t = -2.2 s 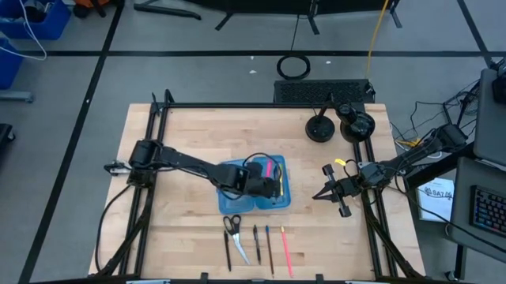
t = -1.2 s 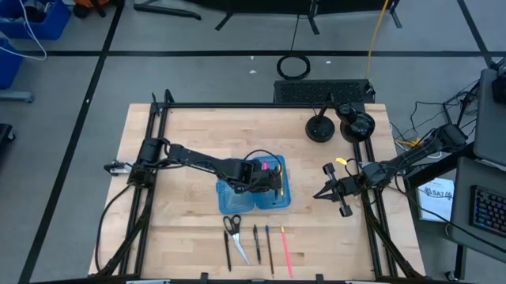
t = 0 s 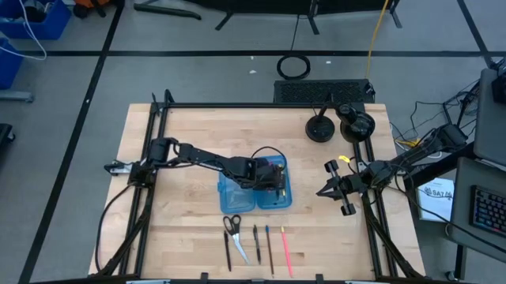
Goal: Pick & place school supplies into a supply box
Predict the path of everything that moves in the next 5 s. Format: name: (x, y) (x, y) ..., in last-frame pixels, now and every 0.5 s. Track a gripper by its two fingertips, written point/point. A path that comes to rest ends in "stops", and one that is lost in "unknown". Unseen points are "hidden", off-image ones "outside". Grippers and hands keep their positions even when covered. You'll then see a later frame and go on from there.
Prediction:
robot's left gripper: (269, 185)/(275, 185) (270, 179)/(277, 183) (207, 181)/(211, 193) (208, 202)/(208, 202) (215, 206)/(215, 207) (214, 180)/(214, 181) stops
robot's right gripper: (317, 195)/(317, 195) (316, 195)/(316, 195) (316, 195)/(316, 195) (313, 183)/(313, 183) (295, 183)/(295, 183) (283, 210)/(283, 210) (286, 226)/(287, 225) (281, 225)/(289, 220) (278, 230)/(286, 226) (280, 231)/(286, 228) (289, 229)/(293, 227)

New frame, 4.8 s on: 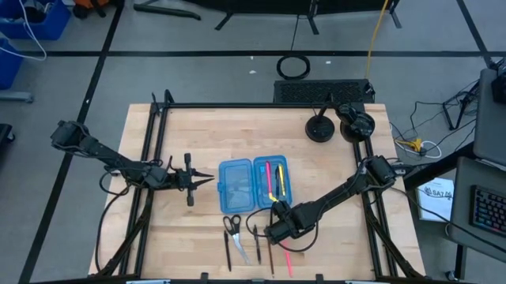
pink pencil: (286, 252) (289, 250) (291, 249) (282, 225) (273, 189) (275, 181) (276, 181) (275, 180) (274, 178) (271, 179) (263, 185)
robot's right gripper: (286, 230)/(292, 227) (289, 229)/(290, 228) (281, 230)/(282, 230) (269, 218)/(270, 218) (267, 164)/(268, 164) (268, 158)/(268, 158) (268, 161)/(269, 161) (267, 165)/(268, 165) (265, 161)/(270, 160) (269, 157)/(273, 155) (269, 158)/(270, 157)

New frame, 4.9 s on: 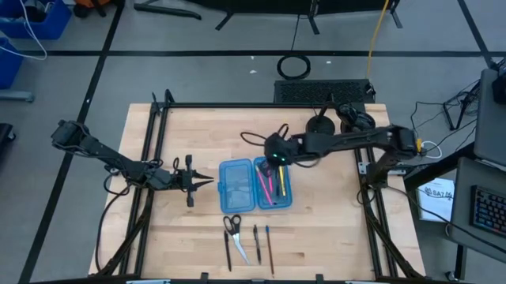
brown pencil with blue eraser: (270, 251) (270, 251) (270, 251) (270, 251) (270, 251) (270, 251) (270, 251) (273, 250) (276, 249) (280, 249) (277, 229)
robot's right gripper: (267, 159)/(269, 157) (268, 193)/(268, 193) (272, 211)/(272, 211) (277, 233)/(277, 233) (262, 221)/(262, 221) (258, 230)/(258, 230) (269, 226)/(270, 225) (262, 227)/(269, 225) (268, 232)/(275, 229) (276, 228)/(277, 227) (270, 228)/(271, 227)

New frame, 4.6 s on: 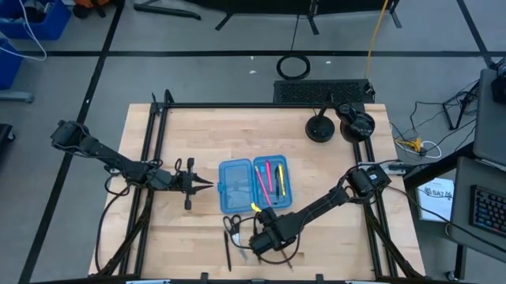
brown pencil with blue eraser: (281, 248) (276, 224) (272, 200) (274, 185) (278, 178) (278, 178) (277, 179) stops
robot's left gripper: (214, 184)/(214, 186) (213, 185)/(213, 187) (213, 187)/(213, 189) (213, 189)/(213, 191) (212, 190)/(212, 192) (213, 190)/(212, 192) (213, 190)/(213, 192) (213, 190)/(213, 192) (212, 191)/(211, 193) (212, 191)/(212, 193) (206, 191)/(206, 193)
robot's right gripper: (276, 228)/(277, 227) (267, 226)/(268, 226) (262, 196)/(262, 195) (266, 155)/(266, 155) (272, 159)/(272, 158) (273, 161)/(273, 161) (270, 163)/(272, 163) (269, 159)/(274, 157) (266, 156)/(270, 152) (258, 178)/(258, 177) (264, 201)/(264, 201)

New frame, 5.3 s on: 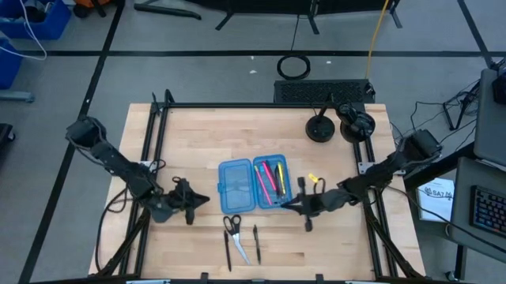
black pen: (228, 251) (228, 251) hidden hidden hidden hidden hidden (222, 245) (234, 234) (254, 198) (266, 176)
robot's left gripper: (210, 199)/(210, 200) (222, 233)/(222, 234) (214, 257)/(214, 257) (227, 248)/(235, 250) (222, 251)/(233, 253) (219, 250)/(225, 251) (225, 248)/(226, 248) (217, 248)/(219, 249) (239, 231)/(240, 232) (265, 183)/(266, 183) (266, 177)/(267, 178)
robot's right gripper: (279, 206)/(279, 206) (300, 199)/(300, 199) (308, 203)/(308, 203) stops

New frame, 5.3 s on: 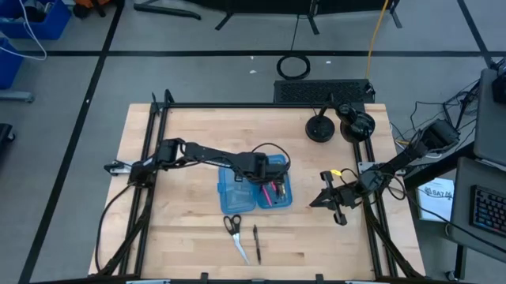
robot's left gripper: (261, 176)/(262, 177) (262, 174)/(264, 174) (260, 176)/(267, 177) (261, 196)/(268, 201) (233, 219)/(239, 227) (224, 239)/(224, 240) (211, 229)/(211, 229) (200, 209)/(200, 209) (202, 190)/(202, 190) (204, 182)/(204, 183) (204, 181)/(204, 183)
robot's right gripper: (311, 206)/(311, 206) (311, 205)/(311, 205) (311, 206)/(311, 206) (310, 206)/(310, 206) (310, 206)/(310, 206) (309, 202)/(309, 202) (309, 201)/(309, 201) (304, 191)/(304, 191) (277, 199)/(277, 199) (244, 230)/(244, 230) (254, 234)/(254, 234)

